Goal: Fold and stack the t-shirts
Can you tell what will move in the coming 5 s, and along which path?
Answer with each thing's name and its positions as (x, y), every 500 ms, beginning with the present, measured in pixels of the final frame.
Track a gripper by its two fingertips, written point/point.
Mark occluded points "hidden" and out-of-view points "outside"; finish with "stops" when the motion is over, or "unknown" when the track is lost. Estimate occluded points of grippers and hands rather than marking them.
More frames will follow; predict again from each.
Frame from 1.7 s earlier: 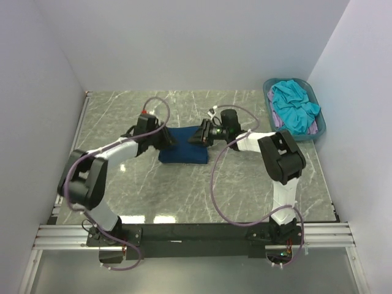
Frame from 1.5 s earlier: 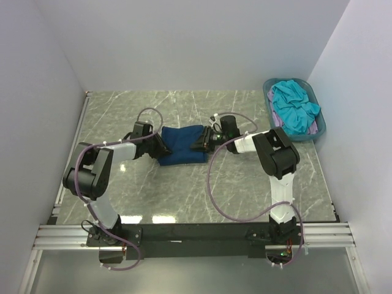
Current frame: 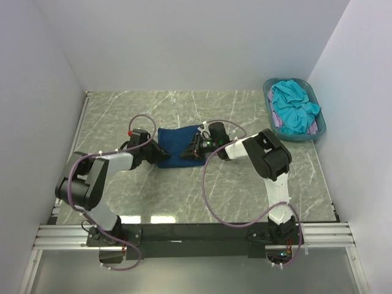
folded navy t-shirt: (181, 147) (180, 148) (180, 147) (179, 147) (179, 147) (179, 146) (167, 140) (131, 121) (112, 110) (106, 109) (106, 110)
robot's left gripper: (166, 156)/(169, 154) (163, 136)/(167, 133) (163, 136)/(166, 133) (147, 132)/(157, 124) (147, 161)/(161, 152) (154, 164)/(163, 158) (147, 150)/(147, 150) (104, 131)/(105, 131) (89, 118)/(90, 117) (84, 116)/(93, 109) (108, 109)/(114, 107)
robot's right gripper: (180, 156)/(181, 157) (181, 137)/(183, 138) (193, 131)/(194, 133) (199, 130)/(201, 132) (215, 138)/(225, 140) (223, 154)/(234, 155) (223, 155)/(234, 156) (221, 157)/(232, 158) (219, 156)/(229, 157) stops

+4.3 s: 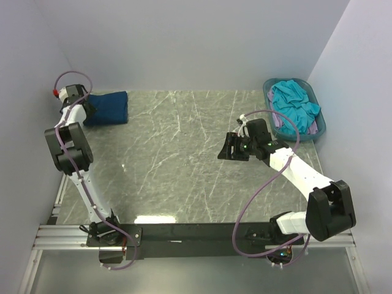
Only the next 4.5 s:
robot's left gripper: (81, 123)/(90, 114) (99, 101)/(106, 98) (117, 121)/(122, 120) (114, 116)/(127, 113) (70, 133)/(89, 116) (67, 165)/(81, 147) (69, 161)/(85, 143) (100, 152)/(114, 136) (111, 141)/(121, 124) (104, 135)/(114, 118)
robot's right gripper: (218, 157)/(229, 158) (219, 156)/(228, 156) (218, 157)/(228, 158) (226, 151)/(238, 153) (268, 132)/(287, 139) (285, 142)/(304, 149) (284, 140)/(304, 147) (268, 142)/(287, 146) (260, 145)/(279, 148) (263, 145)/(282, 148)

